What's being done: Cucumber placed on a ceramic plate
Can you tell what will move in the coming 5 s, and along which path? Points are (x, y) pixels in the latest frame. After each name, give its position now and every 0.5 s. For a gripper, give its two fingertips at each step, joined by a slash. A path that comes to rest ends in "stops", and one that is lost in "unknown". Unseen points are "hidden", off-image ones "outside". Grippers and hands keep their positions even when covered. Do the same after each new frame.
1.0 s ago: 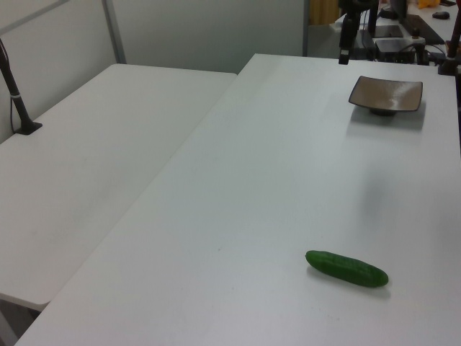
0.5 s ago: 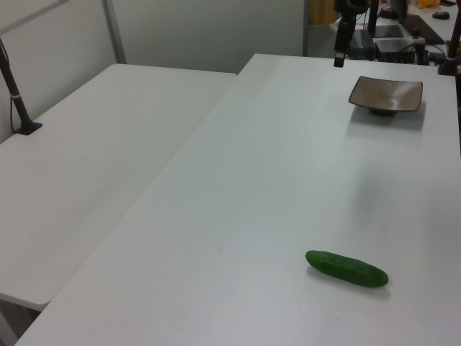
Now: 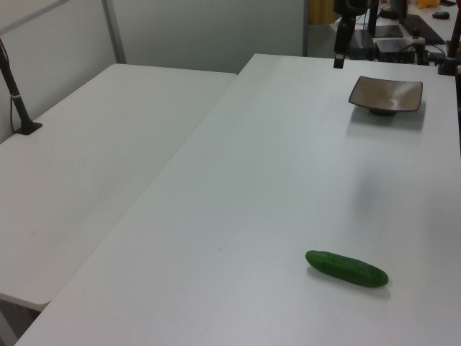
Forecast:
green cucumber: (346, 269) (346, 269) (346, 269) (346, 269) (346, 269) (346, 269) (346, 269) (346, 267) (340, 235) (339, 165) (357, 101)
gripper: (344, 57)/(339, 69) (342, 66)/(339, 79) (340, 97)/(339, 115) (353, 147)/(352, 170) (352, 203)/(348, 229) (352, 237)/(345, 267) (350, 249)/(343, 279) (355, 264)/(352, 284) (347, 249)/(343, 261) (345, 169)/(340, 179) (365, 102)/(362, 110)

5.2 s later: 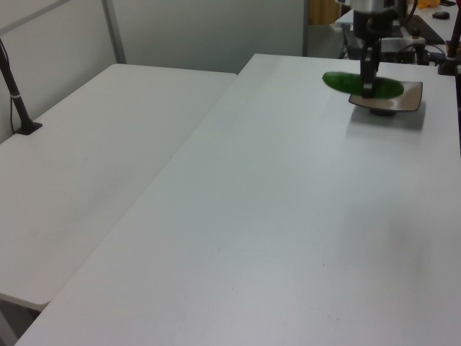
green cucumber: (363, 85) (367, 58) (361, 61) (362, 72) (370, 87) (374, 96) (380, 97) stops
gripper: (370, 90)/(368, 97) (372, 65)/(371, 70) (365, 66)/(363, 71) (367, 74)/(365, 80) (375, 90)/(373, 96) (376, 88)/(373, 99) (373, 68)/(371, 82) (378, 34)/(376, 46) (369, 32)/(366, 45) (357, 46)/(352, 60) (345, 49)/(339, 61)

